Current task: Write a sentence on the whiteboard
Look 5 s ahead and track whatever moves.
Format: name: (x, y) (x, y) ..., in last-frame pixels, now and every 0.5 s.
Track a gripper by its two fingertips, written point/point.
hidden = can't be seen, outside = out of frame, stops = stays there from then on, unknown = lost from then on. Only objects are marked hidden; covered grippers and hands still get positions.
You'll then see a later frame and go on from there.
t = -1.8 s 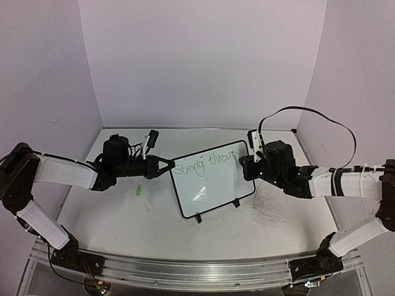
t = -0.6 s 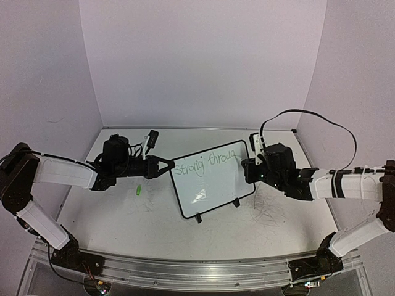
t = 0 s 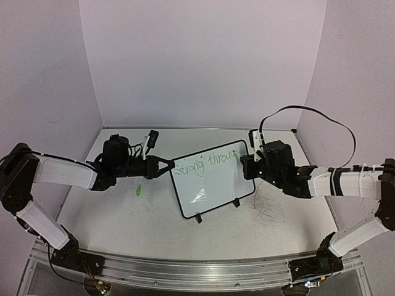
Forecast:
white marker with green ink: (239, 157) (241, 161) (242, 167) (239, 170) (242, 162) (243, 156) (242, 153) (242, 155) stops
right gripper: (242, 157)/(240, 160) (243, 161)/(241, 164) (244, 167)/(243, 170) (241, 170)/(239, 173) (244, 162)/(242, 165) (244, 156)/(243, 159) stops

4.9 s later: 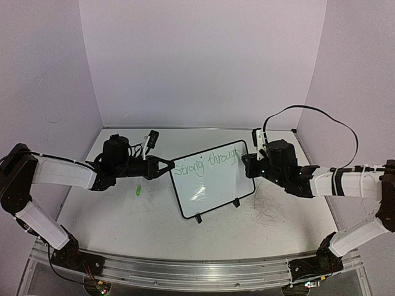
white marker with green ink: (241, 157) (243, 156) (244, 160) (253, 152) (252, 157) (244, 168) (234, 176) (211, 195) (197, 198) (192, 194) (191, 194)
right gripper: (243, 156)/(241, 159) (245, 156)/(243, 159) (246, 160)/(244, 163) (255, 152)/(253, 156) (255, 157)/(253, 160) (246, 168)/(245, 171) (236, 176)/(235, 180) (213, 194)/(211, 198) (199, 197)/(197, 200) (194, 194)/(192, 197) (193, 194)/(191, 197)

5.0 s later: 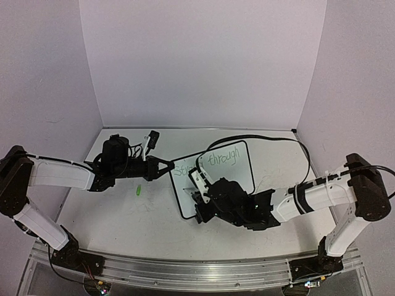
white marker with green ink: (191, 194) (192, 193) (192, 194) (192, 196) (193, 198) (193, 200) (194, 202) (196, 196) (195, 191) stops
right gripper: (193, 194)/(191, 197) (194, 192)/(193, 195) (194, 194)/(193, 197) (194, 195)/(193, 199) (195, 197)/(193, 200) (196, 199)/(194, 202) (196, 201)/(194, 204) (198, 196)/(196, 199) (197, 191)/(196, 194) stops

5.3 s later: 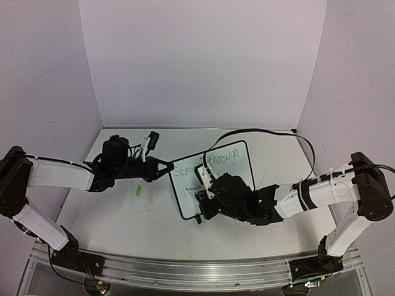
white marker with green ink: (194, 194) (196, 200) (201, 197) (198, 191) (195, 195) (199, 192) (211, 183) (210, 189) (206, 196) stops
right gripper: (197, 194)/(195, 197) (198, 199)/(196, 202) (203, 197)/(201, 200) (200, 190)/(198, 194) (197, 195)/(195, 198) (202, 191)/(200, 195) (214, 183)/(212, 187) (212, 189)/(210, 192) (208, 195)/(207, 199) stops

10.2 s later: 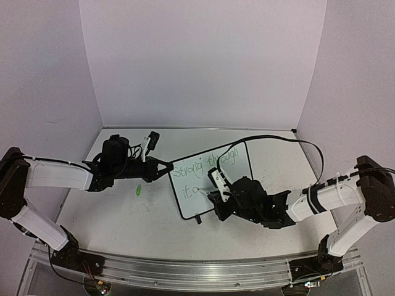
white marker with green ink: (207, 195) (209, 189) (210, 186) (208, 188) (208, 189) (208, 192) (212, 195) (212, 190) stops
right gripper: (209, 194)/(207, 197) (211, 189)/(210, 192) (212, 186)/(210, 189) (211, 187)/(209, 191) (210, 188)/(208, 191) (211, 191)/(209, 194) (214, 194)/(212, 197) (214, 189)/(212, 192) stops

